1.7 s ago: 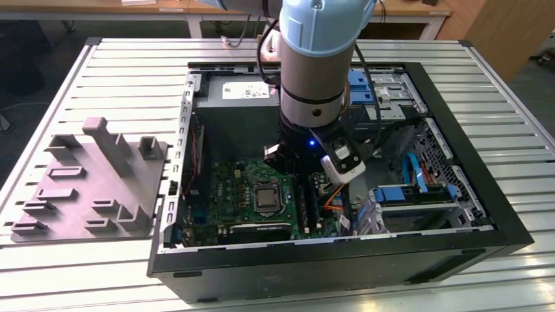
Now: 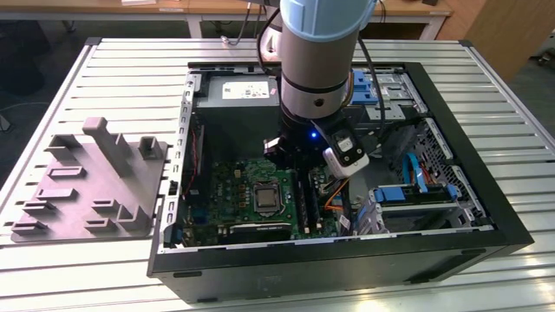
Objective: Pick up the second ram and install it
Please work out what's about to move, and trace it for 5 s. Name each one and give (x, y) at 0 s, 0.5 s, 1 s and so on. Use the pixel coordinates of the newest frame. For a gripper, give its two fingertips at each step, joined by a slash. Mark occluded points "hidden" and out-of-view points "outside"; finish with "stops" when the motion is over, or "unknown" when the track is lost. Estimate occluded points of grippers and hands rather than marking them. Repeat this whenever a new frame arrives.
gripper: (305, 180)/(301, 180) (305, 179)/(301, 180) (303, 179)/(303, 179) (303, 179)/(303, 179) (303, 179)/(303, 179) (303, 179)/(303, 179) (303, 177)/(303, 177) (302, 174)/(302, 174) (302, 171)/(302, 171) stops

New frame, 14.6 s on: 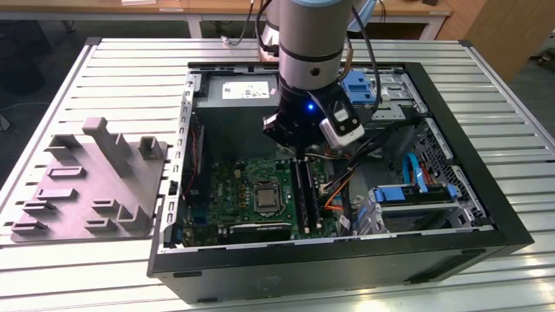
gripper: (301, 159)/(301, 159) (301, 161)/(301, 161) (302, 163)/(301, 163) (302, 166)/(302, 166) (303, 171)/(303, 171) (304, 177)/(303, 177) (304, 180)/(304, 180) (305, 183)/(305, 183) (305, 187)/(305, 187) (306, 189)/(306, 189) (306, 192)/(306, 192)

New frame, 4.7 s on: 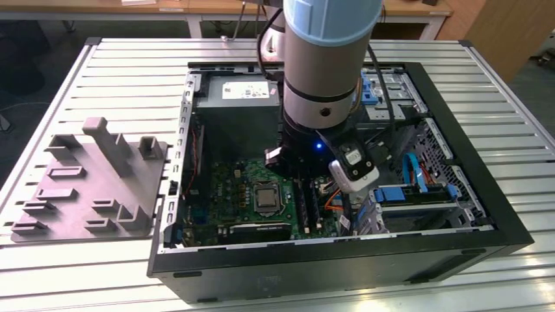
gripper: (306, 190)/(306, 190) (306, 193)/(306, 193) (308, 194)/(308, 194) (309, 197)/(309, 197) (310, 201)/(309, 201) (310, 204)/(310, 204) (310, 207)/(310, 207) stops

